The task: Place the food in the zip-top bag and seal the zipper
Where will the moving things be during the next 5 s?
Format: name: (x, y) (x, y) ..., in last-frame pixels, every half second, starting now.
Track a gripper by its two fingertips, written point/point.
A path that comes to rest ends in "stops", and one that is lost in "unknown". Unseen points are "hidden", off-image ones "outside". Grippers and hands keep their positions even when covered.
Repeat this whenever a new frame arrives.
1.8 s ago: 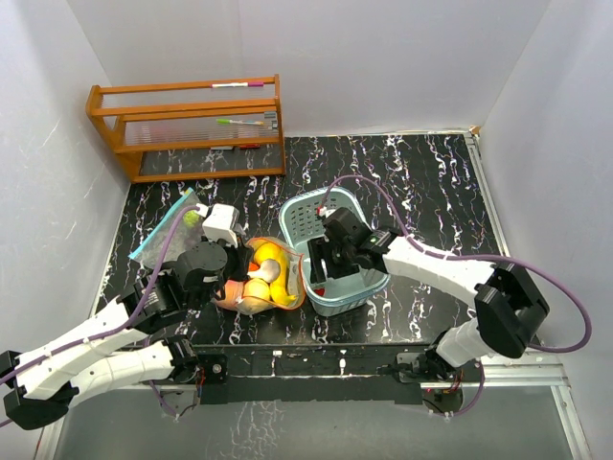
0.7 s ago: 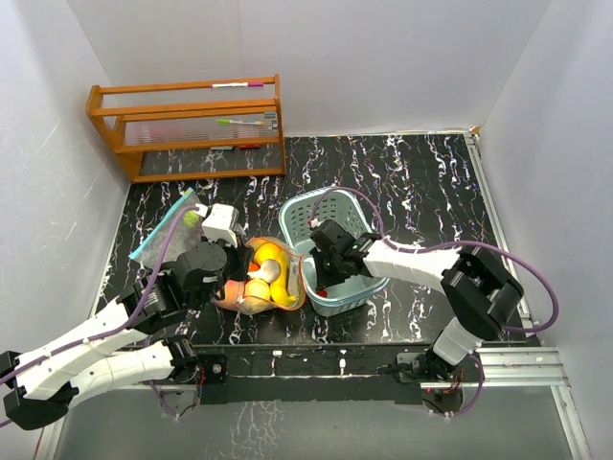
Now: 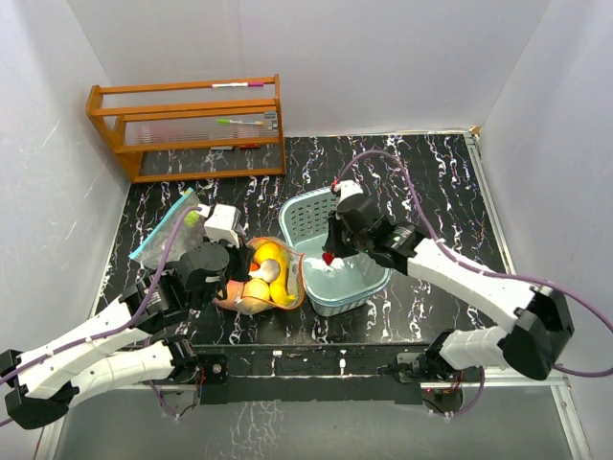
small red strawberry: (328, 258) (292, 263) hidden hidden hidden hidden hidden hidden hidden hidden hidden
clear red-zipper bag of fruit: (260, 276) (260, 276) (259, 277) (258, 277) (260, 271) (263, 265) (269, 257) (275, 248) (278, 246) stops
light blue plastic basket: (333, 252) (333, 252) (333, 252) (333, 252) (333, 252) (333, 252) (339, 249) (347, 246) stops
robot's left gripper: (251, 248)/(253, 248) (254, 248)/(256, 249) (252, 249)/(254, 249) (246, 250)/(267, 257) (242, 266)/(268, 290) (244, 275)/(269, 299) (244, 275)/(269, 298) (240, 263)/(267, 285) (249, 251)/(272, 270) (250, 254)/(267, 271) (254, 251)/(270, 267)
robot's right gripper: (326, 246)/(328, 245) (287, 251)/(288, 249) (263, 275)/(275, 262) (269, 261)/(289, 246) (280, 243)/(304, 232) (287, 230)/(310, 222) (303, 215)/(306, 214) (314, 207)/(316, 207) stops

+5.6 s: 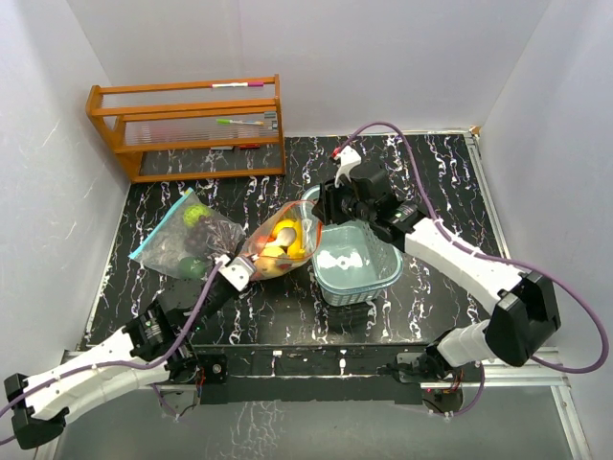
small red strawberry: hidden (278, 277) (277, 286) (275, 286) (270, 290) hidden hidden hidden hidden hidden hidden
clear red-zipper bag of fruit: (281, 242) (271, 265) (268, 278) (266, 280) (262, 282) (261, 281) (244, 278) (221, 266) (215, 248) (214, 241) (242, 231)
robot's left gripper: (255, 255)/(256, 256) (253, 245)/(255, 247) (252, 254)/(254, 256) (251, 258)/(252, 260) (247, 259)/(249, 261) (244, 257)/(246, 259) (239, 252)/(240, 254) (198, 221)/(200, 222) (183, 202)/(185, 202) (185, 200)/(188, 200) (229, 198)/(231, 198)
robot's right gripper: (313, 210)/(323, 206) (319, 226)/(327, 204) (276, 236)/(276, 213) (250, 254)/(248, 237) (244, 259)/(242, 244) (241, 256)/(240, 251) (247, 252)/(247, 248) (265, 246)/(266, 242) (288, 250)/(289, 246) (296, 247)/(308, 231) (302, 242)/(331, 221)

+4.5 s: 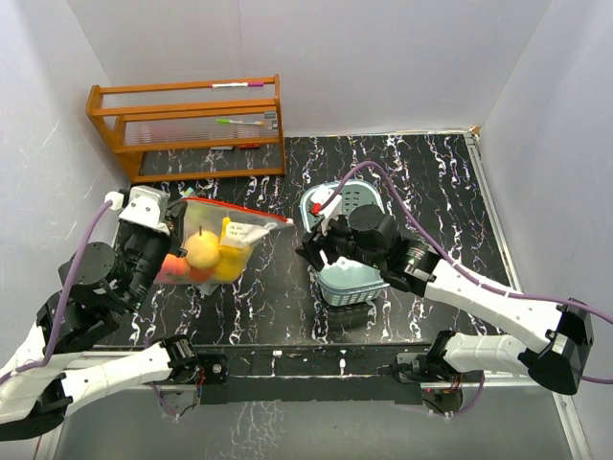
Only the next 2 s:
clear red-zipper bag of fruit: (213, 241) (244, 230) (259, 232) (253, 245) (254, 245)
robot's left gripper: (185, 199)/(187, 200) (232, 196)/(234, 196) (217, 202)/(250, 203) (208, 216)/(250, 222) (215, 226)/(256, 236)
robot's right gripper: (296, 249)/(311, 229) (303, 243)/(332, 222) (314, 246)/(347, 231) (315, 256)/(349, 247) (325, 251)/(361, 251)

